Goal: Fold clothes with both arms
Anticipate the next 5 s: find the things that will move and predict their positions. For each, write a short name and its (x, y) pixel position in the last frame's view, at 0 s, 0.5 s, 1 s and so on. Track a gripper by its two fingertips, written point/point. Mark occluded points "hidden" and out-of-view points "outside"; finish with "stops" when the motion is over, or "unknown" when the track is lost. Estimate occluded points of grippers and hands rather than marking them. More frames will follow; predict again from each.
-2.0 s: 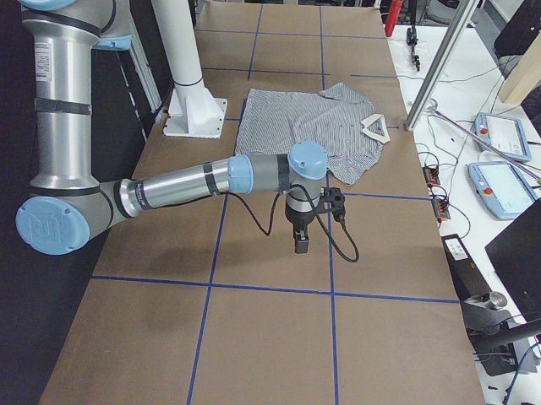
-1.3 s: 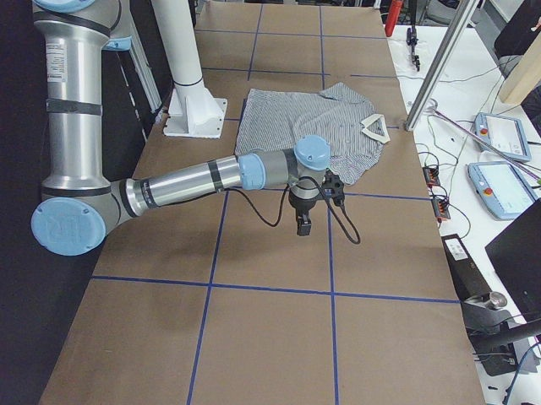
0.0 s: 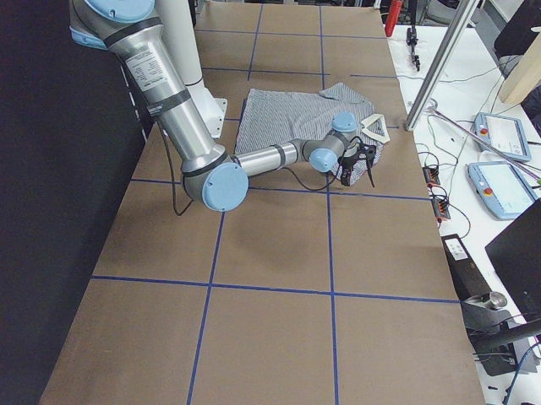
robot's left gripper: outside/(295, 4) outside/(295, 4) outside/(296, 3) outside/(296, 3) outside/(296, 3) outside/(297, 3) (310, 3)/(305, 6) (324, 34)/(322, 38) (330, 65)/(330, 72) (337, 76)/(338, 82) (340, 80)/(341, 85)
robot's right gripper: (351, 171)/(347, 185) (353, 175)/(350, 187) (352, 181)/(352, 184) (350, 167)/(350, 167) (354, 142)/(354, 143) (364, 141)/(364, 141) (368, 132)/(365, 140) (354, 125)/(349, 142) (336, 125)/(330, 142) (329, 126)/(323, 144) (329, 128)/(323, 146)

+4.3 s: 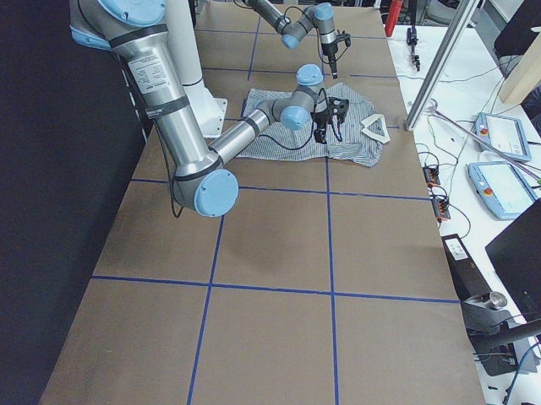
robot's left gripper: (334, 72)/(335, 80) (339, 79)/(340, 84) (340, 80)/(340, 86) (339, 82)/(340, 87) (340, 85)/(341, 85) (344, 85)/(344, 85) (342, 97)/(342, 97) (344, 102)/(344, 103) (344, 103)/(344, 103) (344, 98)/(345, 103) (332, 89)/(334, 96)
robot's right gripper: (330, 125)/(324, 143) (329, 127)/(323, 145) (329, 128)/(323, 146) (329, 128)/(323, 146) (329, 127)/(323, 146) (329, 127)/(323, 145) (328, 127)/(322, 146) (328, 127)/(322, 145) (328, 125)/(322, 143) (328, 124)/(322, 142) (320, 126)/(313, 144)

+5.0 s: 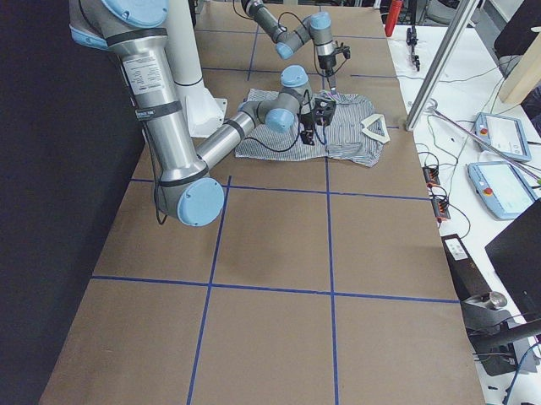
robot's left gripper: (332, 89)/(333, 95) (320, 84)/(322, 89) (318, 83)/(319, 89) (318, 83)/(319, 89) (318, 83)/(319, 89) (317, 83)/(319, 89) (317, 83)/(318, 89) (305, 79)/(307, 84) (281, 79)/(282, 84) (269, 82)/(271, 88) (262, 85)/(265, 92)
robot's right gripper: (319, 126)/(312, 144) (280, 128)/(269, 142) (247, 138)/(237, 149) (241, 147)/(234, 155) (240, 152)/(233, 159) (236, 155)/(235, 156) (236, 152)/(236, 152) stops

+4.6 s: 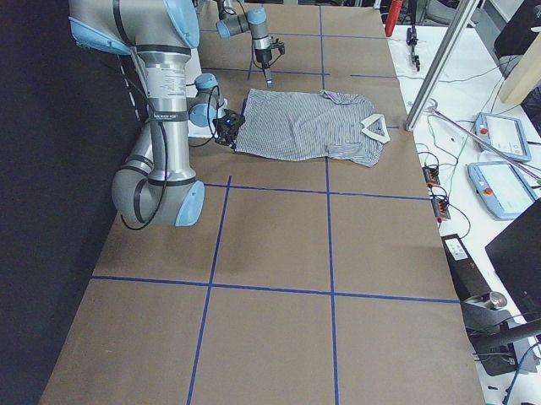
striped polo shirt with white collar: (309, 127) (309, 127) (309, 127) (309, 127) (309, 127) (308, 126) (303, 126) (299, 125) (299, 125) (302, 127) (306, 127)
robot's left gripper: (268, 83)/(270, 89) (261, 85)/(263, 92) (253, 86)/(256, 94) (251, 88)/(253, 95) (252, 91)/(252, 93) (251, 91)/(251, 91) (246, 88)/(246, 89) (238, 82)/(238, 82) (244, 79)/(244, 79) (261, 81)/(261, 81) (277, 84)/(277, 84)
robot's right gripper: (234, 149)/(234, 149) (234, 150)/(234, 150) (234, 149)/(234, 149) (234, 149)/(234, 149) (234, 149)/(234, 149) (234, 149)/(234, 149) (228, 149)/(228, 149) (219, 146)/(219, 146) (228, 139)/(228, 139) (240, 137)/(240, 137) (255, 138)/(255, 138)

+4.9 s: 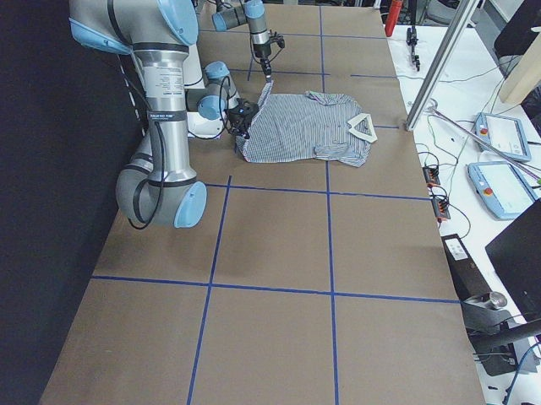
striped polo shirt with white collar: (304, 127) (312, 128) (320, 128) (327, 128) (330, 128) stops
robot's left gripper: (270, 83)/(270, 83) (297, 83)/(297, 83) (321, 82)/(322, 82) (338, 76)/(338, 76) (343, 78)/(343, 78) (347, 85)/(347, 85) (345, 88)/(345, 88) (343, 88)/(344, 91) (342, 82)/(344, 87) (341, 79)/(343, 83) (340, 76)/(343, 80)
robot's right gripper: (248, 138)/(248, 138) (279, 135)/(279, 135) (312, 137)/(312, 137) (342, 139)/(342, 139) (354, 146)/(354, 146) (355, 154)/(355, 154) (358, 157)/(358, 157) (359, 157)/(359, 157) (362, 158)/(362, 158) (361, 160)/(361, 160) (358, 155)/(356, 158)

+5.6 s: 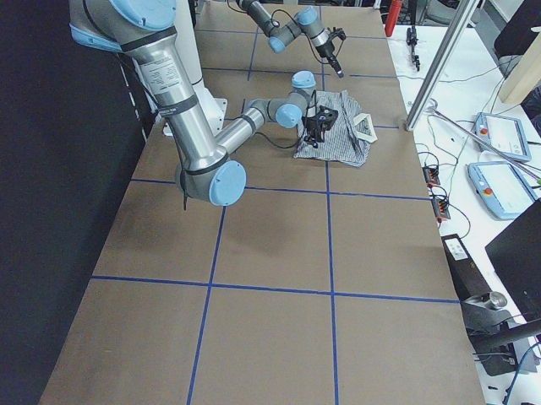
striped polo shirt with white collar: (333, 127) (333, 127) (333, 127) (333, 127) (333, 127) (322, 132) (311, 137) (294, 142) (267, 146) (260, 148) (260, 148)
robot's left gripper: (339, 74)/(342, 78) (339, 74)/(342, 78) (339, 74)/(342, 77) (339, 74)/(342, 77) (338, 74)/(341, 77) (338, 73)/(341, 77) (338, 73)/(341, 77) (338, 73)/(340, 76) (327, 75)/(330, 77) (296, 84)/(299, 86) (272, 96)/(275, 100)
robot's right gripper: (320, 143)/(317, 148) (300, 147)/(297, 152) (296, 150)/(293, 155) (297, 152)/(294, 157) (297, 154)/(296, 156) (297, 157)/(297, 157) (276, 162)/(276, 162) (232, 150)/(232, 150) (199, 145)/(198, 146) (223, 139)/(213, 149) (254, 131)/(239, 145)

